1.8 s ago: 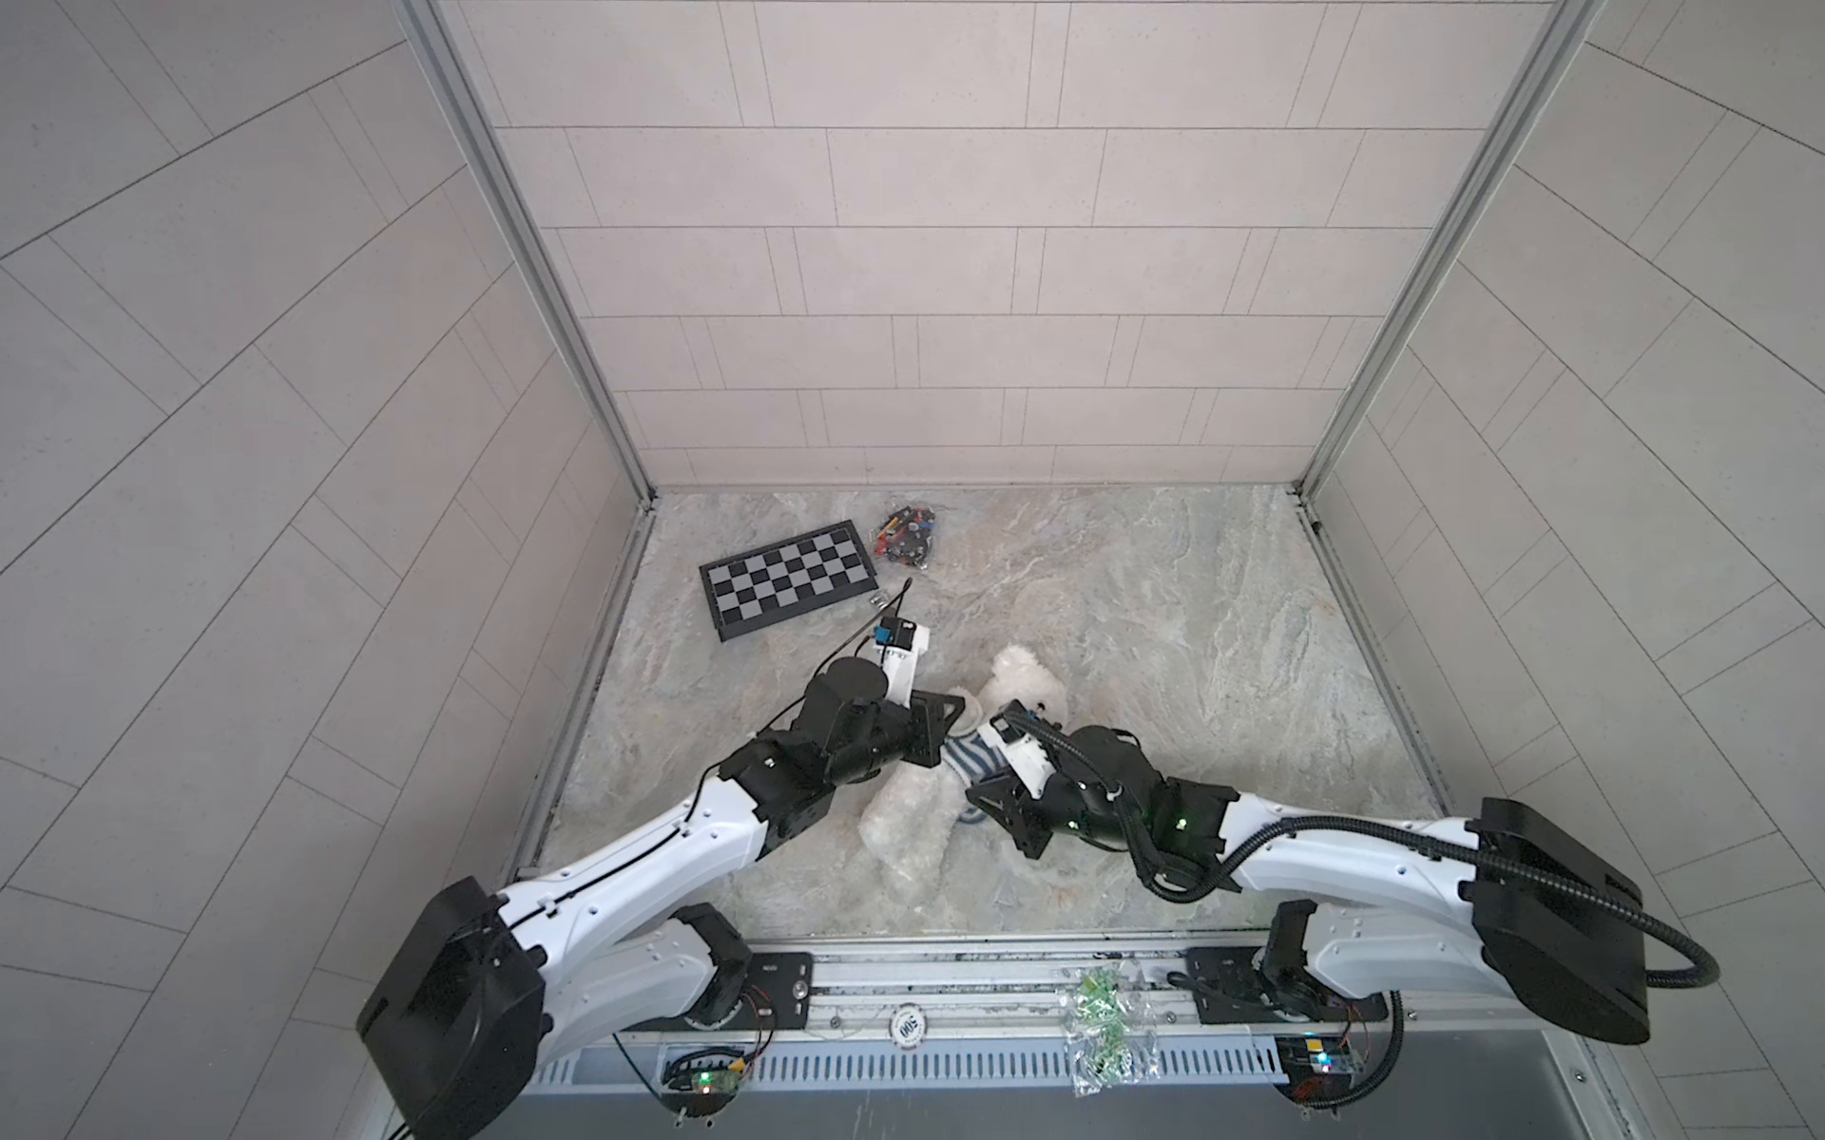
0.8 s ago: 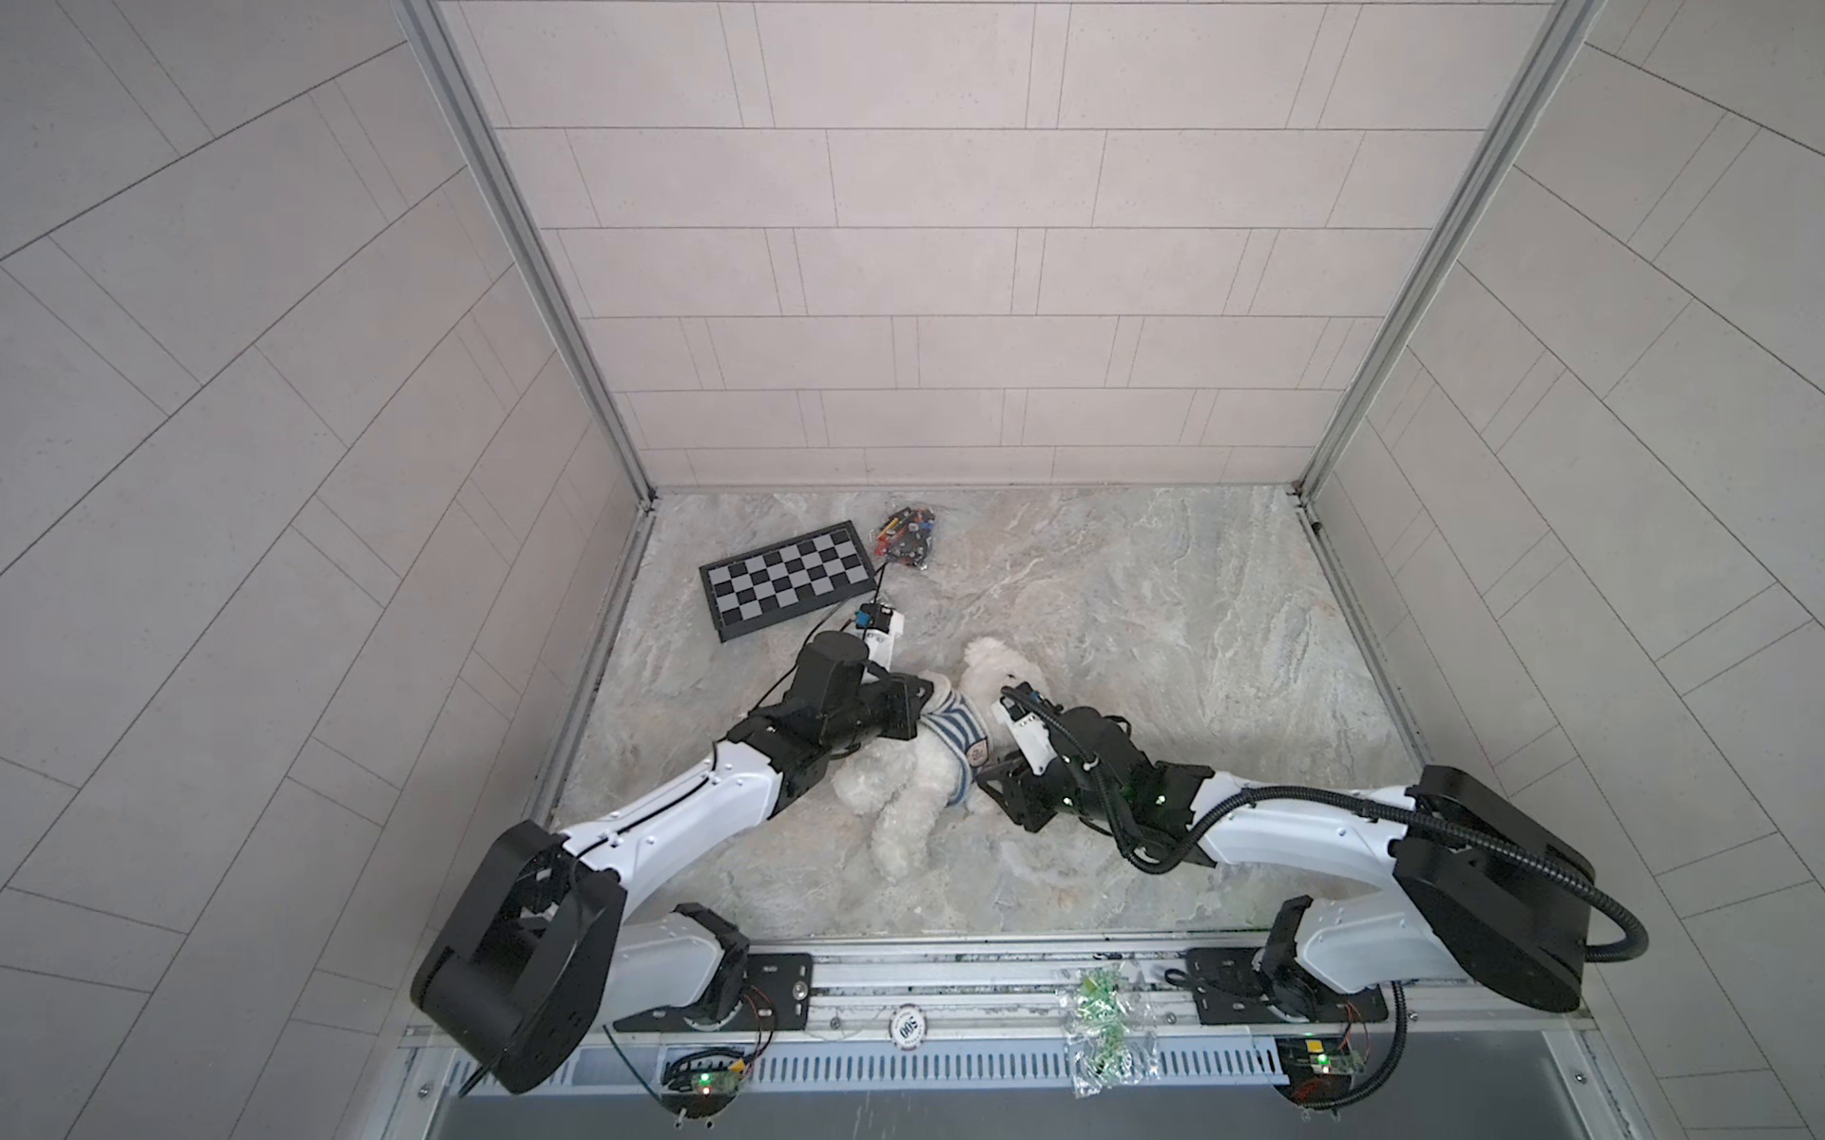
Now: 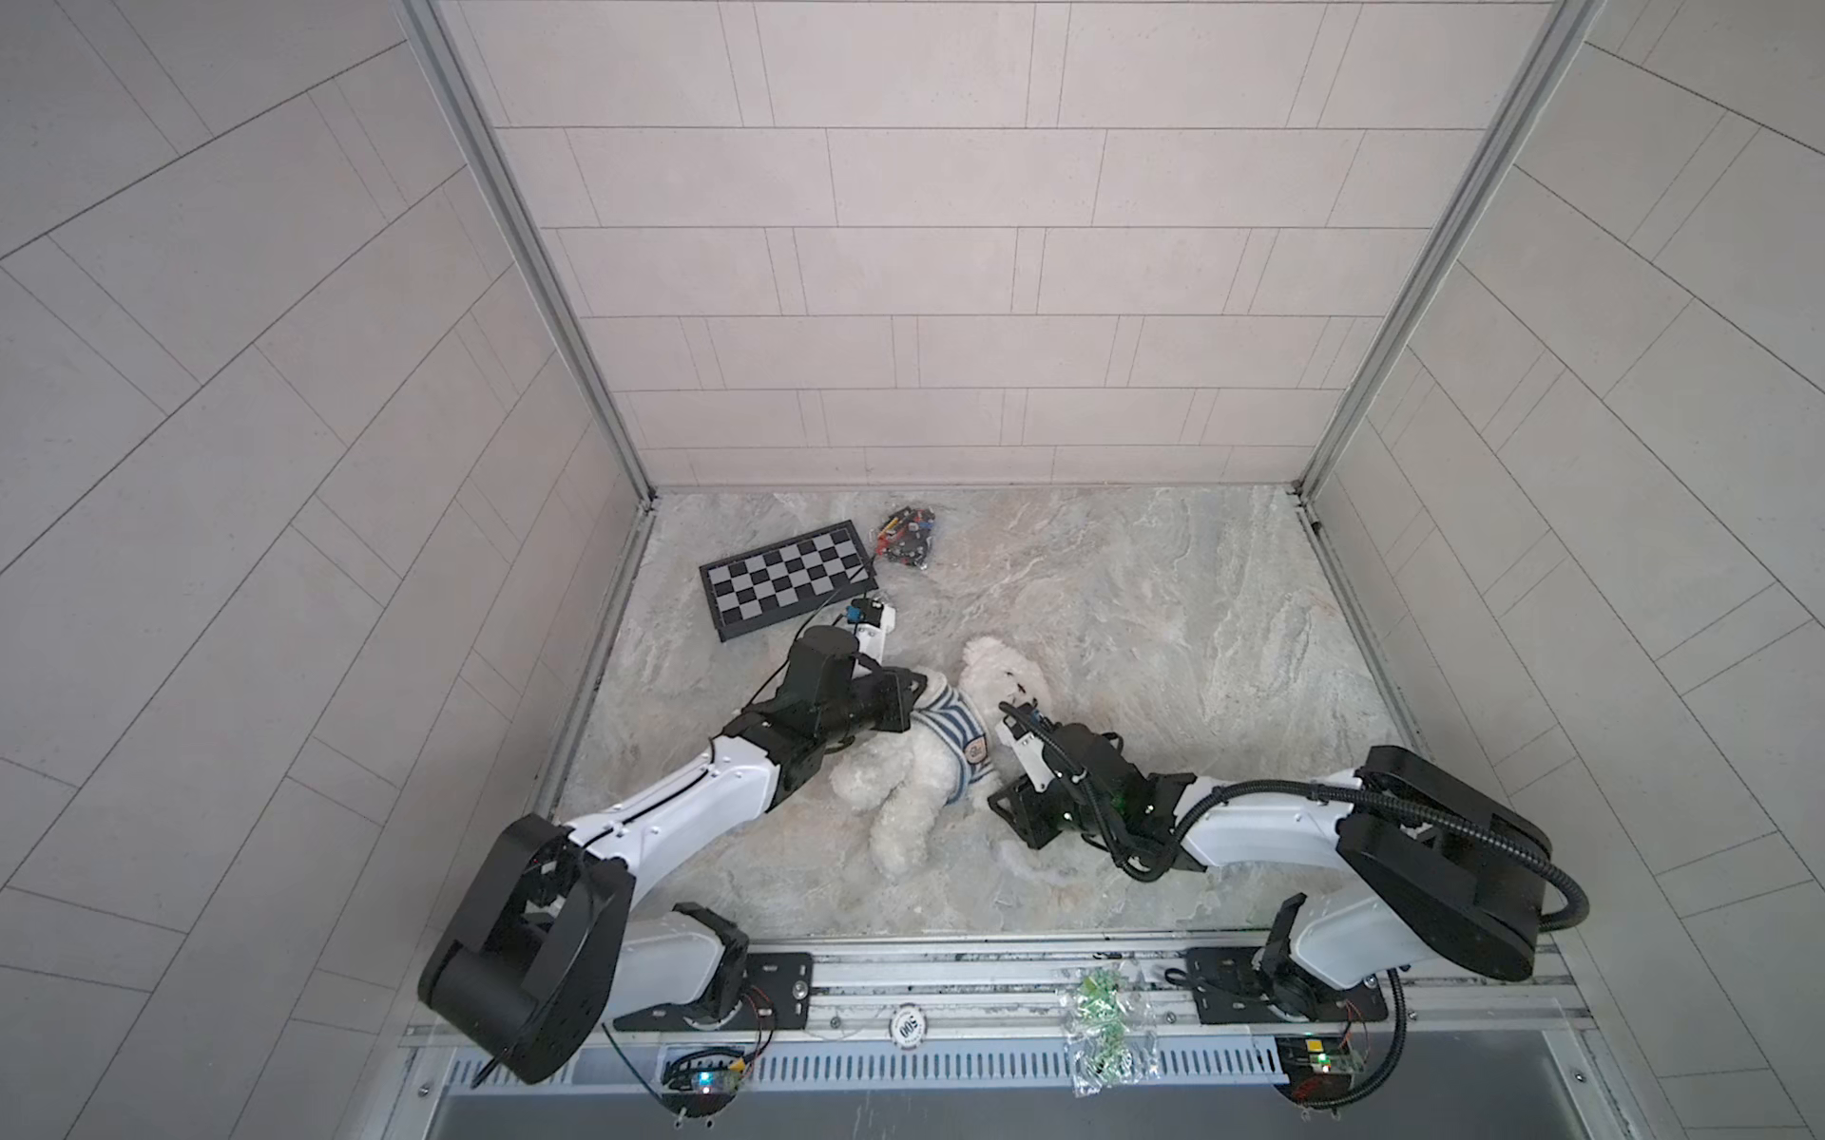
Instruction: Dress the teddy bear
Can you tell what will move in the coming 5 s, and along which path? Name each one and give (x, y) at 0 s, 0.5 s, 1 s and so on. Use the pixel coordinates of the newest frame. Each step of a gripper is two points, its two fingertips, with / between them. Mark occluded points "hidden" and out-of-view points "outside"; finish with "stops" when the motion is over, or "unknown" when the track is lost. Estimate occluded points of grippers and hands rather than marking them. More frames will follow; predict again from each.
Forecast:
white teddy bear: (935, 750) (956, 757) (979, 767) stops
left gripper: (930, 678)/(924, 690) (923, 700)/(919, 711) (915, 734)/(912, 746) (915, 750)/(912, 761) stops
right gripper: (987, 801)/(1009, 775) (1018, 784)/(1028, 774) (1040, 759)/(1049, 750) (1018, 745)/(1028, 736) (1018, 747)/(1027, 738) (1031, 739)/(1040, 731) (1021, 732)/(1032, 724) (1026, 731)/(1041, 721) (1028, 714)/(1049, 702) (995, 714)/(1021, 697) (966, 767)/(987, 747)

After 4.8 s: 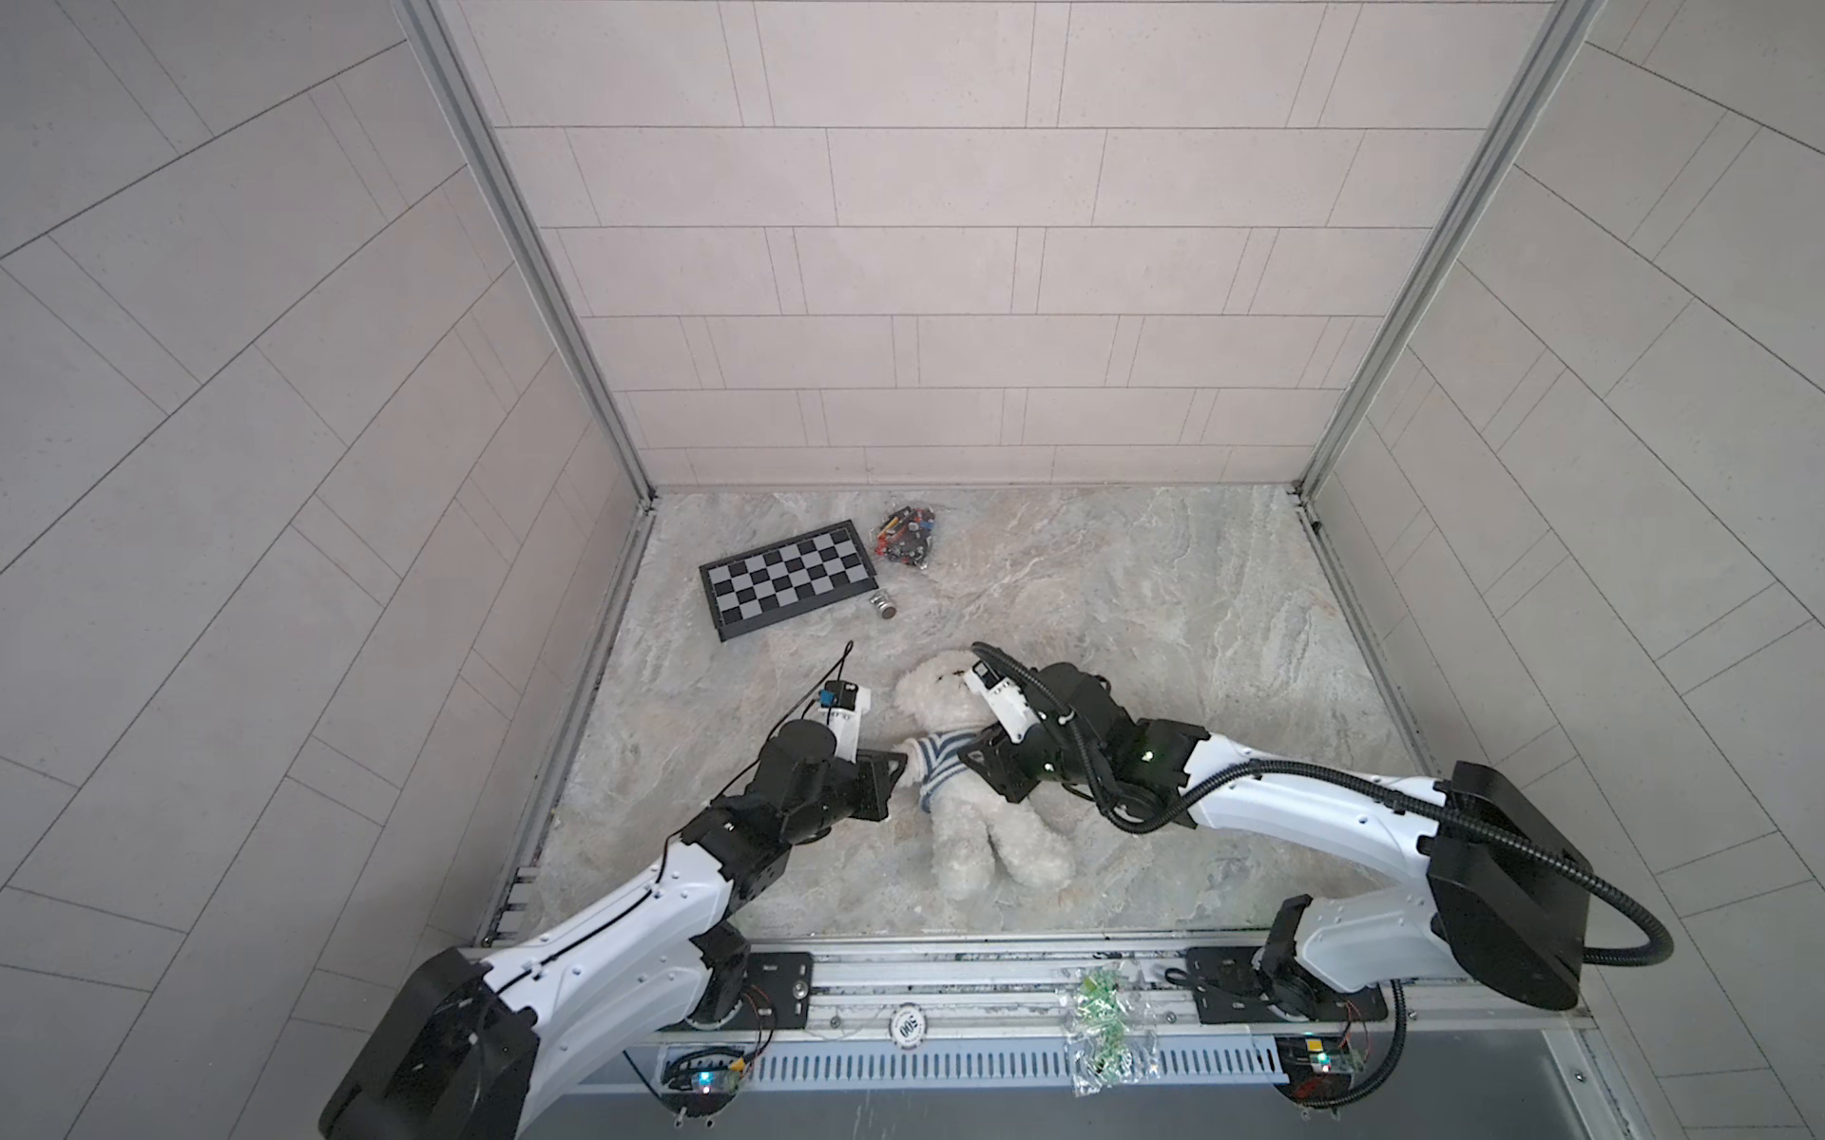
left gripper: (907, 755)/(904, 767) (907, 755)/(904, 767) (893, 710)/(907, 718) (944, 726)/(959, 737) (954, 754)/(963, 767) (925, 759)/(941, 768) (851, 747)/(893, 750) (777, 734)/(844, 731) (733, 723)/(812, 716) (710, 713)/(792, 703) (686, 703)/(771, 689)
right gripper: (961, 752)/(987, 730) (975, 795)/(987, 781) (981, 738)/(1001, 721) (1003, 732)/(1023, 720) (999, 762)/(1011, 752) (1028, 755)/(1050, 745) (1095, 725)/(1143, 721) (1162, 696)/(1237, 697) (1197, 686)/(1283, 692) (1210, 691)/(1297, 700) (1224, 695)/(1312, 708)

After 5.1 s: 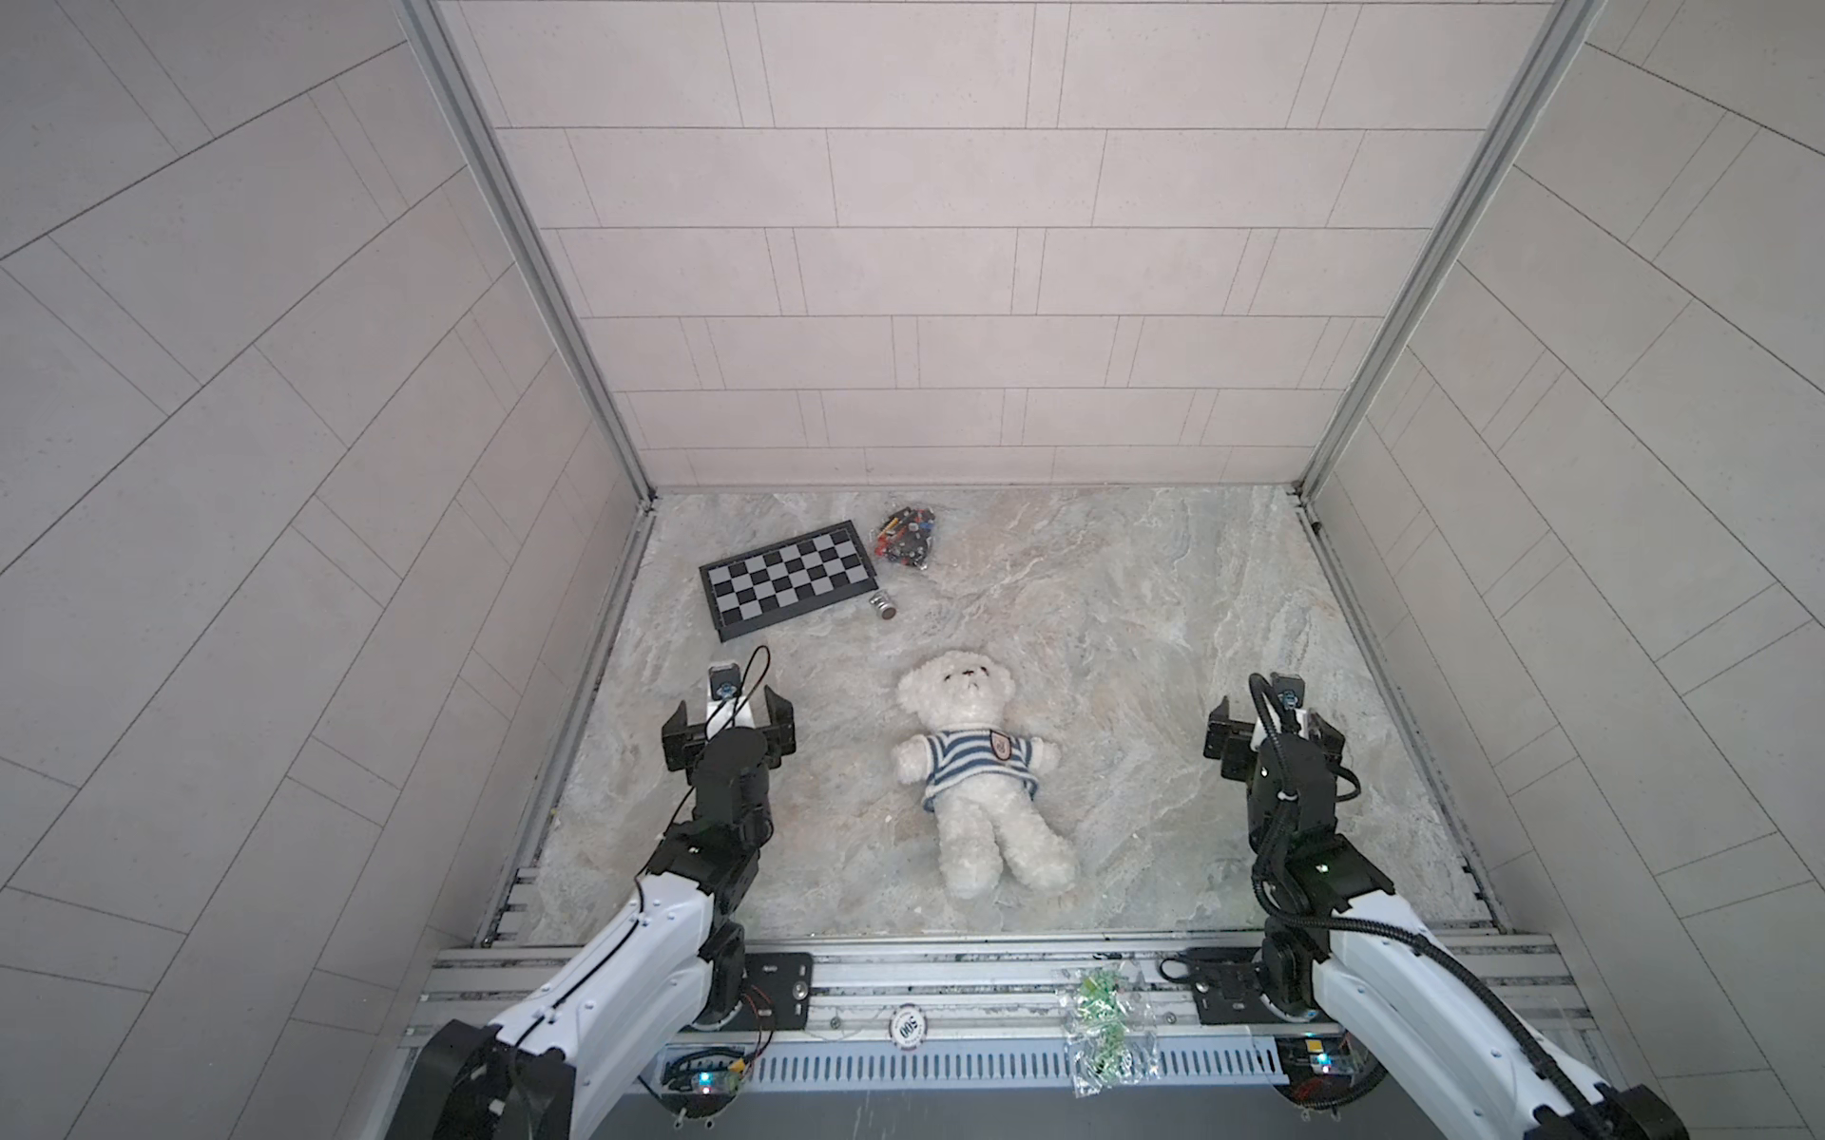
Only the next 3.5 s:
left gripper: (681, 701)/(767, 687) (688, 679)/(771, 667) (696, 660)/(778, 649) (700, 646)/(783, 634) stops
right gripper: (1226, 695)/(1315, 710) (1211, 678)/(1296, 689) (1206, 654)/(1287, 665) (1198, 640)/(1277, 651) (1195, 635)/(1275, 646) (1195, 633)/(1275, 644) (1195, 633)/(1275, 644) (1179, 633)/(1259, 637)

